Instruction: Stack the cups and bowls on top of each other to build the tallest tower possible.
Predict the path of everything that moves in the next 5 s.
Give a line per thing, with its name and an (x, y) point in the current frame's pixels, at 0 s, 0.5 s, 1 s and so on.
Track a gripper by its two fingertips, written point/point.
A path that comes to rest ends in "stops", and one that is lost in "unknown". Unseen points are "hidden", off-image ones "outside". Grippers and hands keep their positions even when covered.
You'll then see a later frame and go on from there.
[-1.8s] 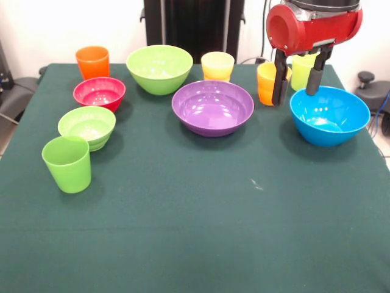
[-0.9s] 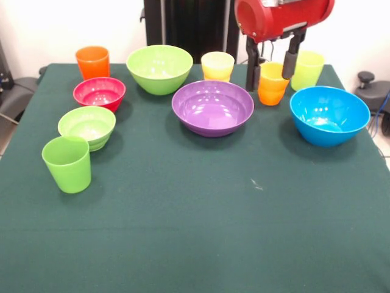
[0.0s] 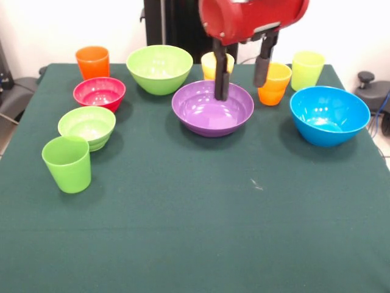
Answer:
gripper: (258, 87)/(230, 97) (200, 117)/(170, 130) (160, 144)/(133, 161) (143, 139)/(116, 157) (118, 129)/(89, 147) (67, 111)/(33, 127) (62, 105)/(28, 121) (95, 109)/(68, 126) (112, 116)/(86, 134) (110, 116)/(85, 134) (105, 123)/(79, 140)

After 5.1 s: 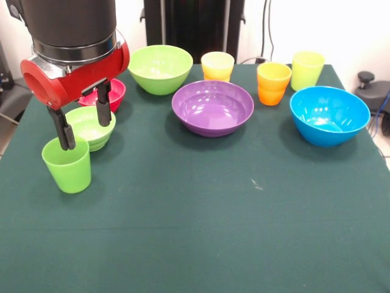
gripper: (105, 126)/(79, 143) (100, 131)/(75, 148) (101, 142)/(77, 159) (102, 145)/(79, 162) (101, 137)/(78, 154) (87, 109)/(63, 124) (42, 98)/(15, 111) (35, 99)/(7, 111) (55, 102)/(30, 115) (73, 107)/(51, 120) (95, 109)/(75, 123)

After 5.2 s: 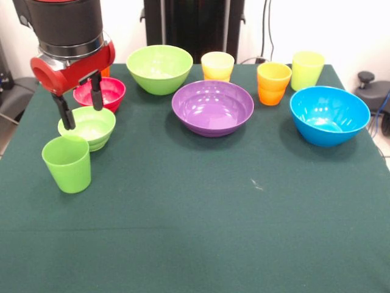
gripper: (100, 110)/(80, 124) (105, 112)/(85, 126) (106, 117)/(87, 132) (106, 127)/(87, 142) (103, 142)/(85, 156) (104, 145)/(87, 159) (105, 145)/(88, 160) (104, 145)/(86, 159) (96, 142)/(78, 156) (78, 136)/(58, 150) (70, 136)/(51, 149)

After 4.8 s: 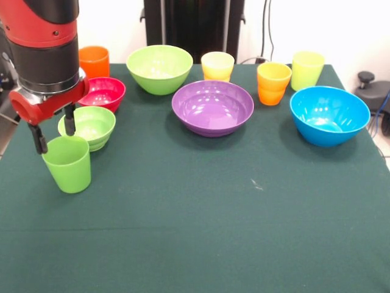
green plastic cup: (68, 164) (68, 164) (68, 164) (68, 164) (69, 162) (73, 157) (74, 155) (74, 158) (73, 159) stops
gripper: (72, 135)/(52, 148) (68, 135)/(49, 148) (79, 129)/(62, 142) (93, 123)/(77, 136) (100, 126)/(86, 140) (101, 134)/(88, 148) (97, 135)/(84, 148) (97, 141)/(84, 154) (100, 139)/(86, 153) (96, 133)/(82, 146) (95, 128)/(80, 142)

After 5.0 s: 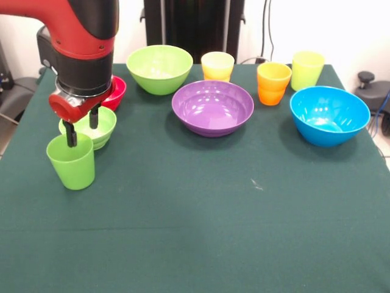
green plastic cup: (72, 161) (72, 161) (73, 160) (80, 159) (80, 158) (90, 153) (116, 150) (157, 150) (201, 148) (219, 152) (212, 158)
gripper: (95, 128)/(80, 142) (98, 130)/(83, 143) (105, 133)/(91, 146) (102, 140)/(102, 140) (100, 140)/(100, 140) (107, 133)/(107, 133) (122, 126)/(122, 126) (165, 128)/(165, 128) (210, 123)/(210, 123) (229, 126)/(229, 126) (221, 137)/(221, 137)

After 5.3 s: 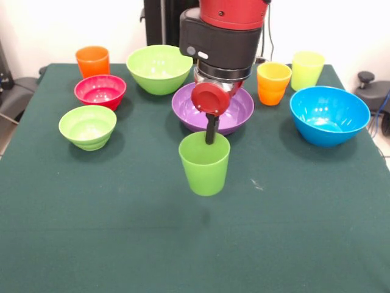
green plastic cup: (205, 162) (197, 162) (198, 161) (201, 161) (201, 161) (195, 162) (190, 162) stops
gripper: (214, 139)/(214, 139) (206, 138)/(206, 138) (208, 138)/(208, 138) (211, 137)/(211, 137) (211, 139)/(211, 139) (203, 139)/(203, 139) stops

